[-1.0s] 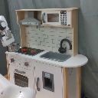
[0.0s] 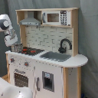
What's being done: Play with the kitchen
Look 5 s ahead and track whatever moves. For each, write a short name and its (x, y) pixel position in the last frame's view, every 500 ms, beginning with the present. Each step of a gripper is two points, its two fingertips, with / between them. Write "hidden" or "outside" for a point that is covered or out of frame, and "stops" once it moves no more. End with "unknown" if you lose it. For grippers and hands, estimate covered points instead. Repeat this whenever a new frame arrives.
small steel pot: (17, 48) (18, 49) (19, 51) (25, 48) (32, 48) (41, 49) (48, 51) (52, 53) (55, 56) (55, 57) (55, 58)
white robot gripper: (12, 48)/(13, 47) (13, 50)/(14, 49) (14, 51)/(15, 50) (20, 49)/(21, 48) (28, 49)/(29, 48) (36, 51)/(38, 50) (43, 53)/(44, 52) (47, 55)/(48, 53) (49, 57)/(51, 56) (50, 57)/(52, 54) (50, 57)/(53, 52)

